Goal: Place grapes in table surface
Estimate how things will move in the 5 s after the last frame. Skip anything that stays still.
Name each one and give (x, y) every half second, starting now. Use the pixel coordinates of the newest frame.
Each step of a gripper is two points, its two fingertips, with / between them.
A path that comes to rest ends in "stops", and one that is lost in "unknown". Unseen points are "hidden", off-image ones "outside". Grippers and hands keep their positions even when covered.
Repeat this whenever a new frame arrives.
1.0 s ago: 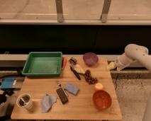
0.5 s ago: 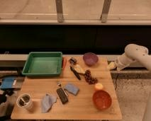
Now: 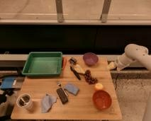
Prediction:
bunch of dark red grapes: (90, 78) (90, 78) (90, 78) (90, 78) (90, 78) (90, 78) (90, 78) (90, 78) (89, 78) (91, 71) (91, 58)
robot's right gripper: (108, 68)/(119, 69) (108, 68)/(119, 69) (105, 69)/(116, 68) (92, 71)/(102, 68) (89, 77)/(98, 73) (87, 81)/(96, 76) (85, 82)/(94, 77) (88, 80)/(92, 78) (90, 79)/(91, 79) (91, 72)/(92, 72) (92, 59)/(93, 59)

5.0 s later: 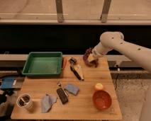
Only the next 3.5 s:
bunch of dark red grapes: (91, 58) (92, 53) (94, 60) (95, 67) (96, 72) (97, 75) (98, 76) (98, 77)
robot's right gripper: (92, 59)/(93, 59) (93, 56)/(94, 56) (95, 62)/(96, 62) (96, 68)/(97, 68) (96, 73)/(97, 73) (93, 77)/(102, 74) (94, 78)/(103, 75) (94, 75)/(103, 71)

